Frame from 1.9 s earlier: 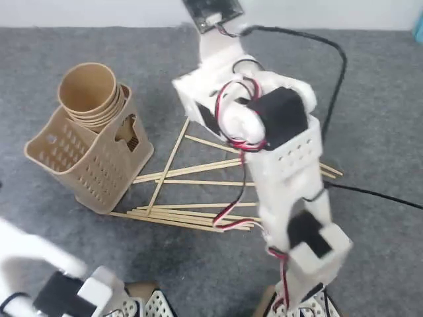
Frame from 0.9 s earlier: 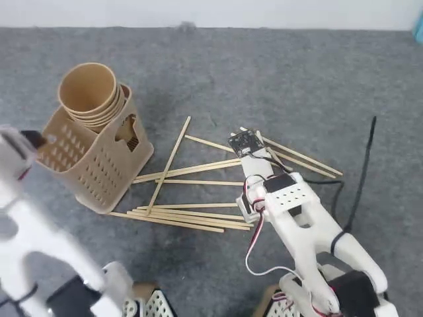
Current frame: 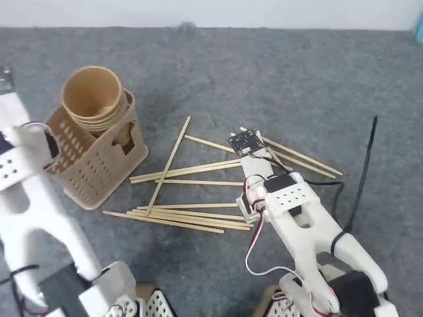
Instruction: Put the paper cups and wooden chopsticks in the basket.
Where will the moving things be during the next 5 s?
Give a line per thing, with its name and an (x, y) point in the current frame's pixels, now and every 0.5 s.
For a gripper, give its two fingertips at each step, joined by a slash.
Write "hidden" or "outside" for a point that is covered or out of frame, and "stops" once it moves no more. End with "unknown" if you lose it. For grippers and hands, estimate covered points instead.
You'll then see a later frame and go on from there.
beige plastic basket: (91, 151) (106, 120) (104, 118) (103, 115) (102, 113) (102, 113) (102, 113) (102, 113) (102, 113) (102, 112) (94, 113)
stack of brown paper cups: (95, 102) (124, 85) (120, 79) (117, 74) (113, 68) (113, 68) (113, 68) (113, 68) (113, 68) hidden hidden
left gripper: (58, 144)/(45, 137) (71, 120)/(62, 118) (59, 103)/(43, 101) (46, 86)/(23, 85) (33, 69)/(3, 69) (142, 81)/(101, 85) (174, 74)/(133, 81) (172, 56)/(132, 67) (156, 36)/(119, 52) (150, 59)/(131, 66) (142, 83)/(129, 82)

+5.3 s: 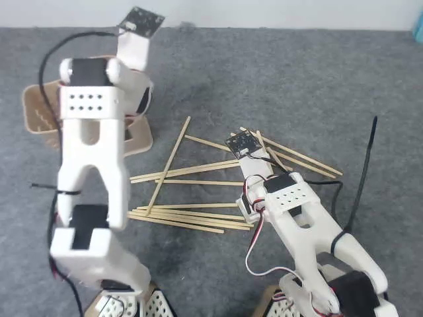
beige plastic basket: (89, 114) (89, 114) (94, 115) (99, 116) (103, 116) stops
stack of brown paper cups: (102, 85) (105, 94) (111, 94) (116, 93) (120, 90) (121, 83) stops
wooden chopstick: (298, 188) (298, 188) (298, 188) (298, 188) (298, 188) (298, 188) (298, 188) hidden (304, 195) stops
left gripper: (135, 96)/(124, 91) (136, 114)/(123, 106) (150, 120)/(128, 106) (164, 125)/(133, 106) (160, 120)/(117, 100) (132, 99)/(69, 86) (66, 147)/(23, 142) (89, 176)/(48, 180) (88, 170)/(48, 177) (91, 169)/(50, 176) (93, 170)/(52, 176)
right gripper: (252, 193)/(262, 189) (252, 193)/(262, 189) (252, 193)/(262, 189) (252, 193)/(262, 189) (252, 193)/(262, 189) (252, 193)/(262, 189) (251, 189)/(266, 184) (217, 157)/(238, 147) (196, 146)/(215, 134) (198, 145)/(215, 131) (202, 143)/(210, 135)

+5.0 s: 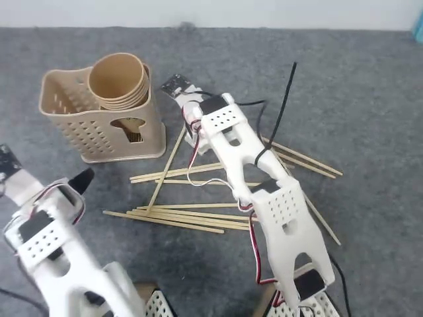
wooden chopstick: (241, 152) (231, 160) (164, 121) (68, 65) (72, 51) (84, 69) (96, 87) (100, 94) stops
wooden chopstick: (278, 185) (271, 191) hidden hidden (271, 191) stops
wooden chopstick: (187, 169) (182, 176) stops
wooden chopstick: (189, 172) (188, 181) stops
left gripper: (93, 170)/(52, 176) (97, 169)/(54, 174) (98, 169)/(56, 174) (99, 169)/(56, 174) (101, 169)/(57, 174) stops
right gripper: (202, 143)/(210, 135) (208, 131)/(213, 127) (147, 92)/(155, 87) (58, 7)/(70, 6) (73, 7)/(85, 5) (143, 20)/(167, 19) (213, 34)/(248, 34) (251, 67)/(284, 67) (269, 114)/(289, 113) (287, 160)/(295, 158) (295, 154)/(301, 153)

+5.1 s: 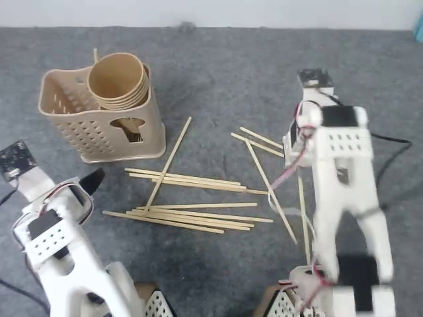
wooden chopstick: (303, 205) (271, 146) (240, 88) (149, 52) (86, 37) (87, 74) (97, 112) stops
left gripper: (103, 170)/(59, 174) (107, 171)/(63, 173) (112, 172)/(67, 172) (116, 172)/(72, 170) stops
right gripper: (296, 153)/(303, 152) (273, 107)/(282, 108) (250, 61)/(262, 63) (154, 24)/(165, 25) (84, 11)/(94, 10) (80, 35)/(98, 30) (130, 45)/(163, 33) (233, 87)/(264, 81) (260, 136)/(285, 131) (252, 147)/(269, 141) (255, 146)/(263, 143)

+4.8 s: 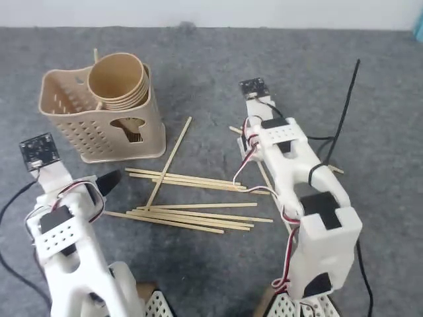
wooden chopstick: (271, 188) (268, 199) (214, 119) (145, 48) (89, 42) (74, 79) (87, 95) (91, 94) stops
wooden chopstick: (292, 150) (292, 150) hidden (292, 150) (292, 150) (292, 150) (292, 150) (292, 150) (292, 150) (284, 162) (273, 176)
wooden chopstick: (282, 150) (283, 149) hidden (283, 149) (283, 149) (283, 149) (283, 149) (283, 149) (283, 149) (278, 162) (272, 178)
right gripper: (252, 147)/(261, 143) (259, 144)/(266, 143) (207, 72)/(217, 69) (145, 16)/(156, 15) (82, 0)/(93, 0) (70, 17)/(97, 11) (124, 49)/(159, 37) (224, 90)/(254, 83) (250, 129)/(272, 121) (254, 137)/(268, 131) (256, 137)/(264, 135)

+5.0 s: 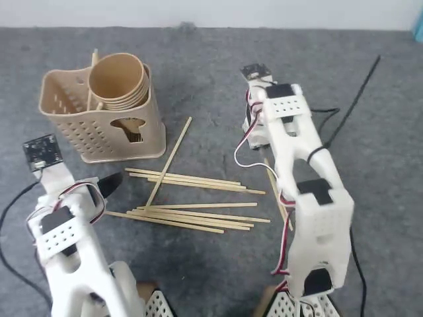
wooden chopstick: (273, 176) (261, 182) (210, 148) (132, 87) (116, 113) (132, 161) (135, 171) stops
wooden chopstick: (272, 178) (258, 185) (207, 151) (129, 89) (112, 126) (111, 189) (104, 204) (104, 204) (104, 204) (104, 204) hidden
wooden chopstick: (188, 181) (188, 181) (188, 181) (188, 181) (183, 184) (180, 186) stops
left gripper: (122, 174)/(78, 170) (122, 174)/(78, 170) (122, 174)/(78, 170) (123, 175)/(79, 170) (124, 175)/(80, 170) (125, 175)/(81, 170) (134, 187)/(91, 177) (148, 208)/(109, 188) (155, 228)/(130, 194) (168, 207)/(151, 174) (174, 187)/(159, 157)
right gripper: (256, 137)/(264, 135) (239, 145)/(248, 141) (191, 114)/(203, 110) (123, 55)/(138, 52) (71, 13)/(89, 12) (105, 50)/(125, 43) (189, 115)/(207, 107) (274, 169)/(289, 166) (307, 196)/(319, 196) stops

